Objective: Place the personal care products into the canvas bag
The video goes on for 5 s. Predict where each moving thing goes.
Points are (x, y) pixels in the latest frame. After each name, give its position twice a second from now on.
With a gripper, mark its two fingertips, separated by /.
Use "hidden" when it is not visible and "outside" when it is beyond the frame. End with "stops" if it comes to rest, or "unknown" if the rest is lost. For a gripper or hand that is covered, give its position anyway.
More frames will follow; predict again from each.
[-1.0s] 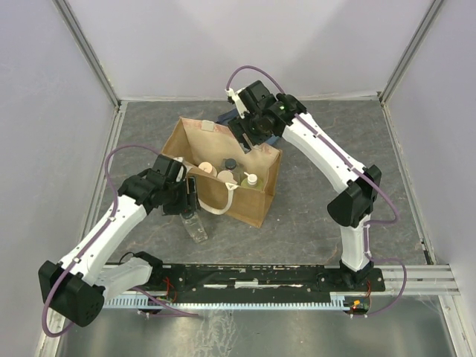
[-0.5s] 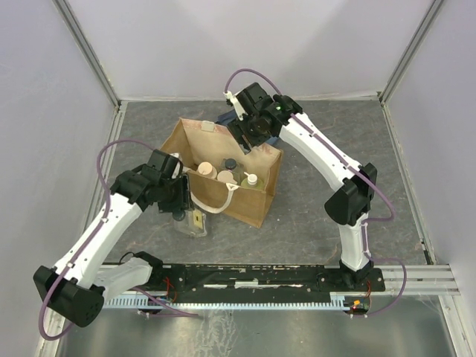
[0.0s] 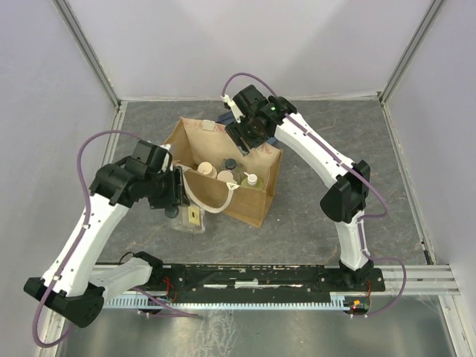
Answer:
clear bottle with yellow label: (186, 218) (194, 202) (205, 174) (207, 164) (206, 155) (206, 146) (205, 139) (200, 138) (185, 148) (182, 153) (185, 154)
robot's left gripper: (174, 205)/(189, 203) (182, 187)/(197, 187) (194, 154)/(208, 155) (196, 146)/(210, 146) (195, 138)/(210, 139) (196, 126)/(211, 127) (194, 122)/(209, 122) (195, 118)/(210, 118) (177, 130)/(193, 130) (173, 138)/(189, 139) (179, 140)/(194, 142)

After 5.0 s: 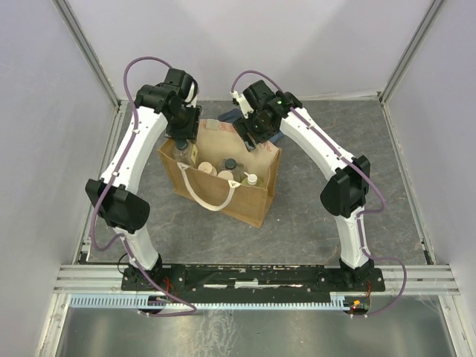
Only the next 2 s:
robot's left gripper: (180, 140)/(194, 142) (187, 152)/(200, 154) (188, 153)/(204, 156) (186, 116)/(210, 119) (143, 99)/(171, 94)
robot's right gripper: (249, 149)/(266, 138) (249, 149)/(266, 138) (250, 149)/(266, 138) (250, 149)/(266, 137) (248, 121)/(271, 108)

